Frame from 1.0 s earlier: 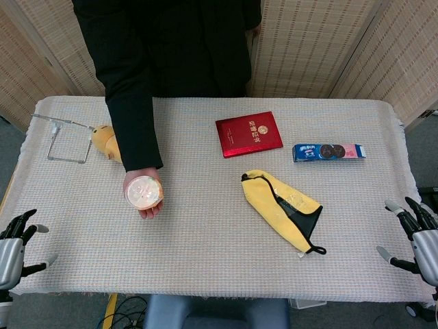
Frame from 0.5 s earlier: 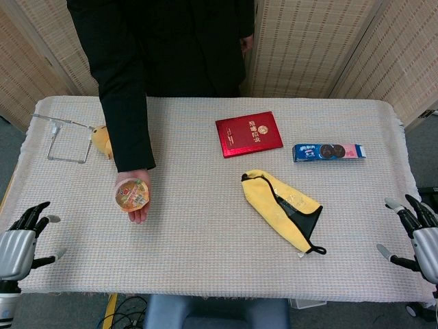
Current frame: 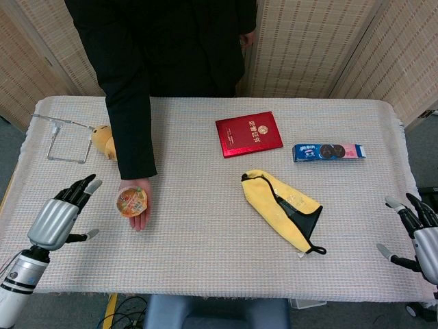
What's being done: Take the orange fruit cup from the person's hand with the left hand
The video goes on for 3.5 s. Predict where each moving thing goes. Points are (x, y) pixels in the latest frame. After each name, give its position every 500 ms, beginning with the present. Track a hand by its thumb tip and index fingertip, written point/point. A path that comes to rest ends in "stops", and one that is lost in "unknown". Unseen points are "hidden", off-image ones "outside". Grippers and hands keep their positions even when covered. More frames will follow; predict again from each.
orange fruit cup: (131, 202) (129, 203) (128, 202) (127, 199) (129, 206) (145, 235) (155, 247) (168, 238)
left robot hand: (99, 230)/(101, 182) (121, 226)/(135, 181) (125, 223)/(138, 184) (124, 217)/(137, 182) (126, 222)/(141, 189) (137, 249)/(157, 217) (145, 258)/(169, 233) (146, 256)/(170, 224)
person's left-side hand (offering): (119, 204)/(132, 227) (118, 204)/(130, 227) (117, 203)/(129, 227) (116, 201)/(129, 225) (119, 201)/(131, 225) (132, 205)/(143, 218) (128, 205)/(138, 221) (133, 204)/(142, 214)

